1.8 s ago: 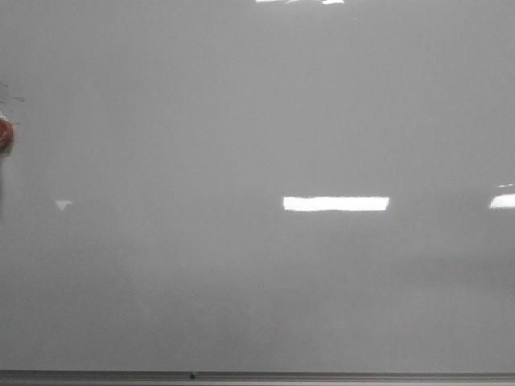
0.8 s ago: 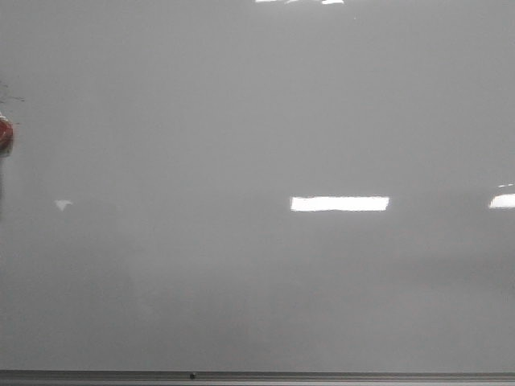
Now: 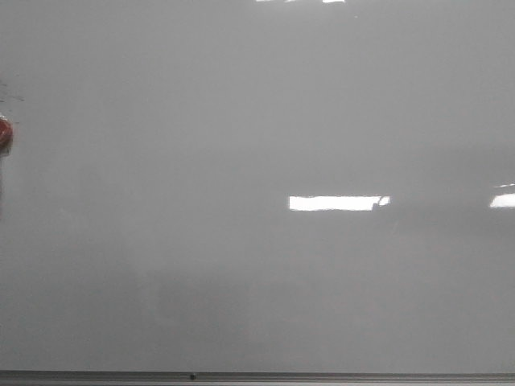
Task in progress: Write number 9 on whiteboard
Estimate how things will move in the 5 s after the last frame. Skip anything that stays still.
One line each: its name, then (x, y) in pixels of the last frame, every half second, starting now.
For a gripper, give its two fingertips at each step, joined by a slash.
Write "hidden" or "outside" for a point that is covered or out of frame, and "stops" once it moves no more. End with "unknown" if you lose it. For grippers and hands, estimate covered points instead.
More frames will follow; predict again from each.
black marker with red magnet taped on: (2, 133) (2, 133) (2, 133) (2, 133) (2, 133) (2, 133) (12, 114) (112, 112) (211, 88) (212, 87) (218, 84)
left gripper: outside outside outside outside (22, 164)/(17, 112) (18, 175)/(32, 127) (9, 167)/(13, 131) (78, 183)/(78, 141) (165, 175)/(177, 113) (167, 173)/(179, 111) (183, 169)/(195, 128)
right gripper: outside outside outside outside outside outside outside (483, 42)/(451, 14) (348, 40)/(310, 18) (266, 59)/(231, 30) (272, 59)/(239, 32)

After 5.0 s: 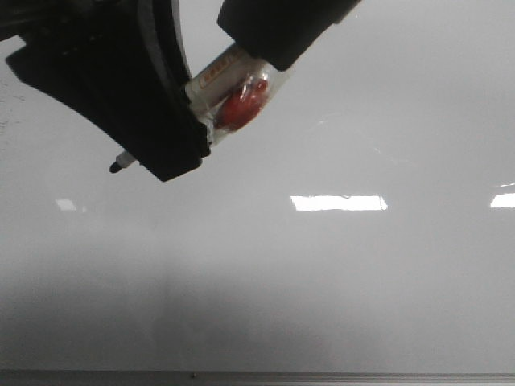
black marker with red magnet taped on: (218, 84) (279, 105) (341, 126) (315, 87) (267, 67) (269, 83) (280, 79) (278, 77) (270, 54) (282, 139) (239, 129)
right gripper: (272, 59)/(240, 32) (323, 87)/(299, 62) (373, 114)/(357, 92) (338, 79)/(327, 59) (284, 60)/(275, 43) (286, 73)/(277, 57) (298, 69)/(289, 53) (297, 66)/(287, 50) (291, 44)/(282, 28) (303, 130)/(291, 112) (275, 113)/(256, 92)

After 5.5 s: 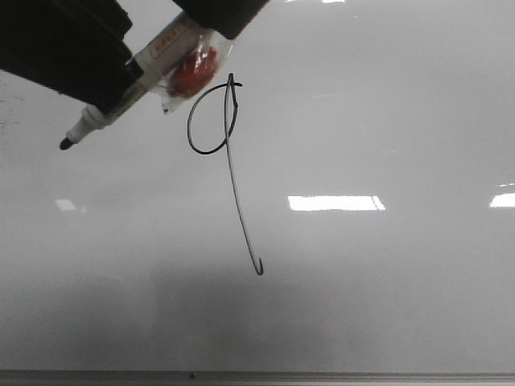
black marker with red magnet taped on: (161, 57) (141, 47) (107, 42) (51, 43) hidden hidden hidden (2, 130) stops
left gripper: (121, 95)/(125, 52) (120, 77)/(128, 40) (97, 65)/(104, 35) (39, 64)/(34, 42) outside outside outside (15, 131)/(12, 90) outside outside outside
right gripper: (221, 30)/(193, 4) (205, 19)/(181, 2) (196, 13)/(173, 0) outside outside outside outside outside outside outside outside

